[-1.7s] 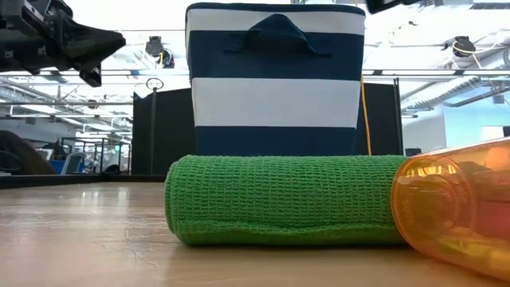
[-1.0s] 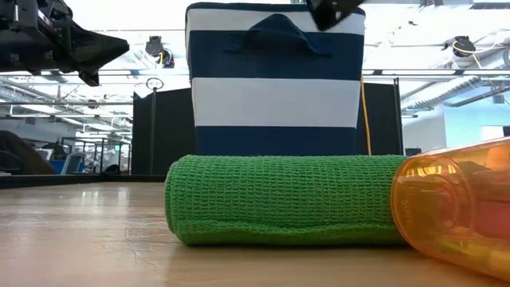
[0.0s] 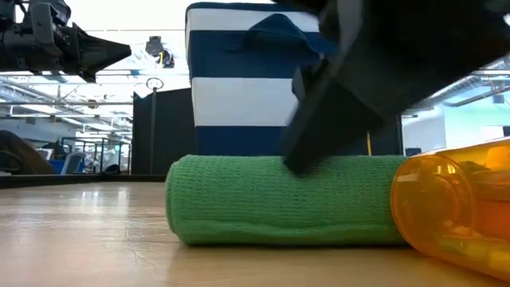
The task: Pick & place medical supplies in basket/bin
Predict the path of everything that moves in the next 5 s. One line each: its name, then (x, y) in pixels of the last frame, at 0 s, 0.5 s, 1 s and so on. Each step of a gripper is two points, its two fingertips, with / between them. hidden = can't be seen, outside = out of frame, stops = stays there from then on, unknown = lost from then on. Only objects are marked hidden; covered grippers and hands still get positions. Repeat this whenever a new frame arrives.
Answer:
green rolled bandage: (293, 200) hidden hidden hidden (465, 3) hidden hidden hidden hidden hidden hidden
orange pill bottle with white cap: (470, 207) (482, 205) (493, 202) (500, 201) stops
robot's left gripper: (131, 52)/(130, 50) (131, 53)/(130, 51) (132, 60)/(131, 57) (132, 60)/(131, 58) (131, 54)/(130, 52) (131, 55)/(130, 54) (131, 57)/(131, 55) (132, 60)/(131, 59) (132, 64)/(132, 63) stops
robot's right gripper: (270, 169)/(261, 178) (309, 236)/(286, 235) (241, 102)/(234, 110) outside outside outside outside (260, 28)/(260, 30) (262, 135)/(262, 135) (280, 177)/(280, 177) (281, 179)/(280, 179)

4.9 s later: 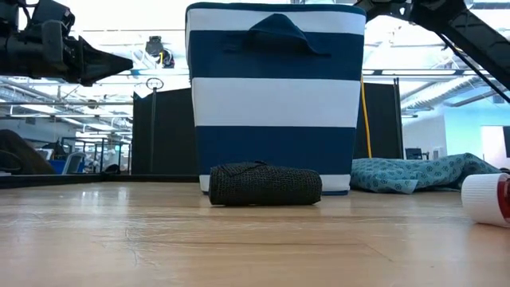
robot's left gripper: (133, 65)/(132, 64) (133, 65)/(132, 64) (133, 65)/(132, 64) (133, 65)/(132, 64) (133, 65)/(132, 63) (133, 65)/(132, 63) (121, 19)/(118, 15) (176, 6)/(175, 4) outside (280, 32)/(283, 31) (265, 111)/(282, 108)
robot's right gripper: (282, 180)/(281, 180) (278, 164)/(277, 163) (282, 82)/(284, 82) outside (389, 7)/(389, 7) (379, 53)/(379, 53) (380, 59)/(380, 59) (380, 58)/(380, 58) (380, 78)/(380, 78) (383, 56)/(383, 56) (385, 45)/(385, 45)

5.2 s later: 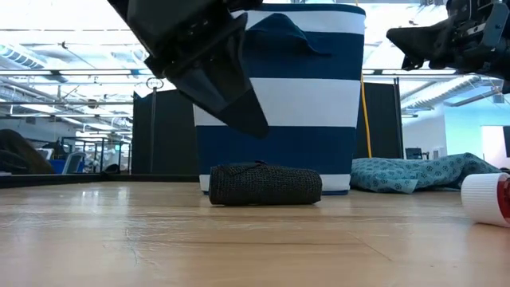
black rolled bandage: (265, 185) (265, 185) (265, 184) (269, 185) (217, 126) (165, 68) (113, 10) hidden hidden hidden hidden
robot's left gripper: (251, 125)/(265, 128) (248, 136)/(263, 141) (248, 173)/(259, 191) (251, 187)/(258, 196) (247, 52)/(242, 46) outside (127, 17)/(120, 12) outside (230, 10)/(232, 6) (266, 99)/(269, 97) (262, 146)/(265, 146)
robot's right gripper: (385, 45)/(385, 45) (385, 45)/(385, 45) (385, 45)/(385, 45) (385, 45)/(385, 45) (384, 48)/(384, 48) (383, 59)/(383, 59) (383, 60)/(383, 60) (382, 66)/(382, 66) (383, 59)/(383, 59) stops

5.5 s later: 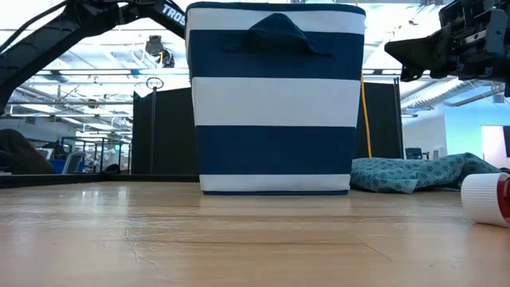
robot's left gripper: (262, 167)/(265, 165) (263, 152)/(268, 150) (244, 62)/(249, 57) (165, 19)/(164, 18) (158, 40)/(158, 40) (150, 64)/(150, 64) (149, 68)/(149, 68) (148, 76)/(148, 75) (148, 76)/(148, 75) (148, 81)/(147, 80) (148, 81)/(147, 80)
robot's right gripper: (383, 58)/(383, 58) (383, 57)/(383, 57) (383, 60)/(383, 60) (382, 62)/(382, 62) (382, 68)/(382, 68) (382, 67)/(382, 67) (374, 58)/(374, 59) outside outside outside outside

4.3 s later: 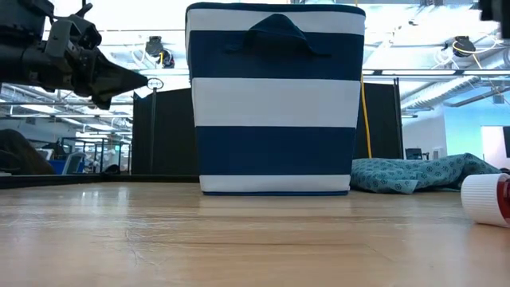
orange pill bottle with white cap: (500, 201) (500, 201) (501, 201) (503, 202) (479, 132) hidden hidden hidden hidden hidden (266, 1)
robot's right gripper: outside/(488, 46) outside outside outside outside/(497, 202) outside outside outside outside outside outside

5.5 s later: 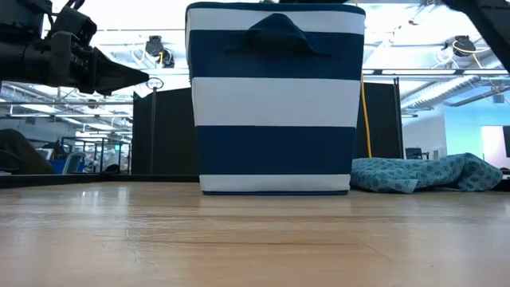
navy and white striped fabric basket: (275, 98) (275, 98) (275, 98) (275, 98) (275, 98) (275, 98) (282, 100) (290, 102) (289, 102) (287, 102) (284, 101)
robot's right gripper: (248, 98)/(249, 100) (262, 159)/(261, 160) (273, 174)/(272, 176) (288, 179)/(283, 179) (291, 190)/(286, 191) (290, 192)/(284, 193) (282, 149)/(276, 146) (286, 73)/(285, 76) (330, 18)/(332, 20) (390, 82)/(390, 82) (361, 119)/(361, 119)

